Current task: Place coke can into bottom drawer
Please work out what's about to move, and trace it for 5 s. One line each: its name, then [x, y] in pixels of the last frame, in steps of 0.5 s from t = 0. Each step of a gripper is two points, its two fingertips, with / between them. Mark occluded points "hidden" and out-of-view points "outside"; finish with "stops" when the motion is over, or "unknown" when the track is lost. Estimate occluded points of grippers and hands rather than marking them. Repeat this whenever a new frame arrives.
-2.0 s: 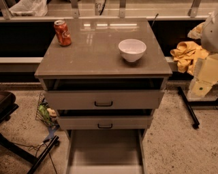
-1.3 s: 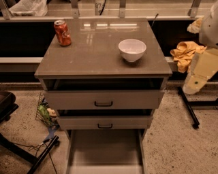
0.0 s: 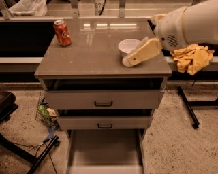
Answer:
robot gripper: [125, 63]/[152, 20] [110, 55]/[140, 11] [101, 51]/[132, 3] [93, 43]/[126, 1] [80, 28]/[113, 1] [67, 30]/[98, 8] [54, 33]/[83, 14] [52, 31]/[81, 13] [50, 30]/[77, 14] [50, 31]/[75, 18] [49, 34]/[73, 22]

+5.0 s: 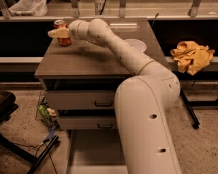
red coke can: [63, 33] [63, 33] [62, 33] [60, 34] [60, 34] [64, 23] [73, 17] [78, 25] [81, 41] [91, 74] [103, 103]
robot gripper: [49, 34]/[73, 22] [49, 31]/[68, 22] [49, 28]/[64, 22] [50, 28]/[62, 22] [49, 28]/[61, 22] [53, 16]/[66, 11] [61, 9]/[76, 2] [65, 18]/[82, 10] [67, 33]/[85, 25] [78, 68]/[94, 59] [93, 100]/[106, 90]

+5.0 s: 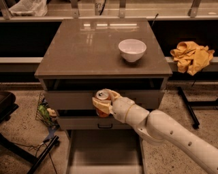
red coke can: [103, 103] [105, 110] [108, 118] [117, 126] [122, 132] [124, 136] [124, 137] [117, 143] [111, 148] [106, 153] [103, 157]
robot gripper: [93, 100]/[106, 90] [96, 106]/[107, 97] [99, 115]/[111, 105] [109, 124]/[118, 114] [114, 132]/[120, 120] [117, 137]/[121, 125] [117, 139]/[120, 127] [111, 146]/[113, 133] [105, 153]/[107, 140] [101, 158]/[102, 146] [98, 162]/[99, 150]

